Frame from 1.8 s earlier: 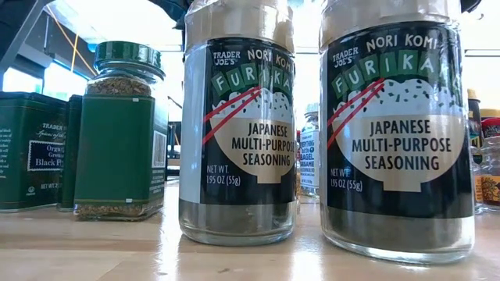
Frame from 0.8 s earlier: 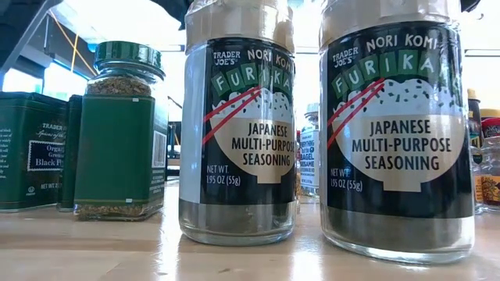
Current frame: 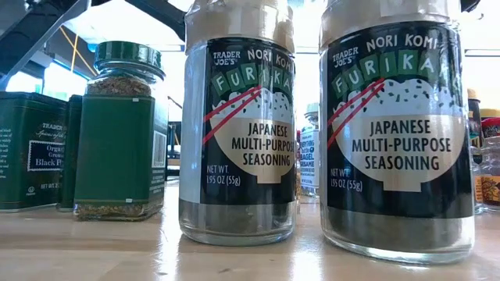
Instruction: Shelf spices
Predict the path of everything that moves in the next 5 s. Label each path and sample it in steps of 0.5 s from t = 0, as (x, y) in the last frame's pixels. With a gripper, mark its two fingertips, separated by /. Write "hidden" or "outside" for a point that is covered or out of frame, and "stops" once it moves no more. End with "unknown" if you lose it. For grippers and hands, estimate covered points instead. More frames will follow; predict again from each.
oregano jar with green lid: (122, 131) (122, 131) (122, 131) (122, 131) (122, 131) (123, 131) (127, 131) (132, 130) (144, 131) (150, 133) (148, 133)
robot's left gripper: (211, 127)/(211, 127) (213, 117)/(213, 117) (216, 66)/(216, 66) (189, 8)/(189, 7) (160, 14)/outside (193, 32)/(100, 30) (187, 72)/(101, 78) (175, 65)/(92, 66) (195, 66)/(140, 63) (203, 61)/(154, 45) (199, 51)/(139, 8)

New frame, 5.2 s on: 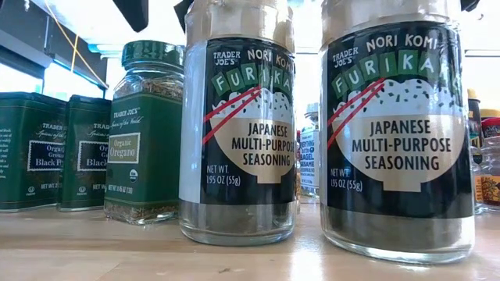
oregano jar with green lid: (148, 133) (148, 133) (158, 134) (160, 130) hidden hidden hidden hidden hidden hidden hidden
robot's left gripper: (207, 63)/(148, 37) (199, 78)/(134, 58) (198, 89)/(138, 72) (198, 87)/(161, 74) (201, 30)/(181, 12) (225, 63)/(220, 60) (213, 90)/(213, 86) (206, 110)/(206, 107) (202, 119)/(201, 117) (195, 119)/(194, 120) (191, 115)/(187, 117)

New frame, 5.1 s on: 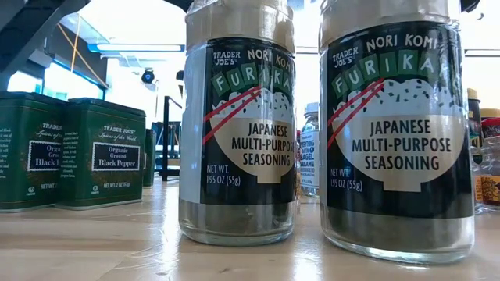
robot's left gripper: (191, 114)/(187, 117) (189, 109)/(184, 112) (187, 58)/(191, 59) (144, 37)/(147, 35) (122, 118)/(123, 120) (141, 144)/(138, 145) (190, 94)/(192, 89) (261, 77)/(263, 76) (235, 125)/(235, 126) (229, 128)/(229, 129) (226, 131)/(226, 132)

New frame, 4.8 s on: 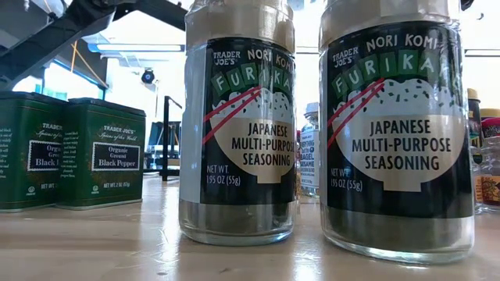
robot's left gripper: (226, 129)/(227, 130) (223, 137)/(222, 138) (219, 135)/(218, 138) (213, 127)/(211, 130) (238, 120)/(239, 123) (236, 134)/(237, 135) (232, 132)/(232, 134) (243, 83)/(244, 83) (205, 49)/(206, 49) (56, 15)/(70, 3) outside/(7, 32)
robot's right gripper: (355, 54)/(357, 69) (355, 54)/(357, 69) (355, 54)/(357, 69) (355, 54)/(357, 69) (354, 55)/(356, 69) (353, 55)/(356, 70) (354, 55)/(356, 70) (355, 55)/(357, 70) (361, 49)/(360, 67) (363, 47)/(361, 65) (359, 39)/(356, 58)

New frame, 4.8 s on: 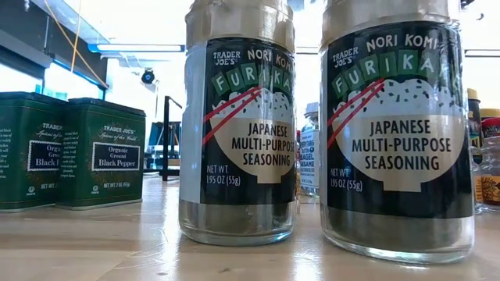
robot's left gripper: outside (9, 91)/(63, 92) (27, 127)/(54, 132) (70, 69)/(78, 69) (217, 89)/(220, 85) (234, 107)/(233, 108) (228, 122)/(226, 123) (227, 130)/(226, 131) (217, 127)/(215, 130) (235, 111)/(235, 112) (241, 132)/(242, 133)
robot's right gripper: (360, 41)/(357, 60) (359, 39)/(356, 58) (360, 39)/(357, 58) (359, 36)/(356, 57) (356, 31)/(353, 53) (353, 32)/(353, 53) stops

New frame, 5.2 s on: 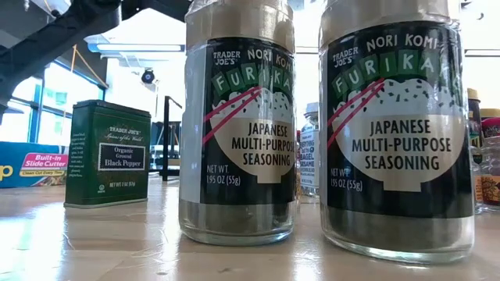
robot's left gripper: (238, 136)/(239, 136) (235, 136)/(235, 136) (244, 135)/(244, 136) (230, 147)/(230, 147) (231, 137)/(231, 137) (221, 147)/(221, 148) (233, 133)/(233, 133) (207, 55)/(208, 55) (87, 1)/outside (115, 64)/(152, 61) (97, 122)/(127, 125)

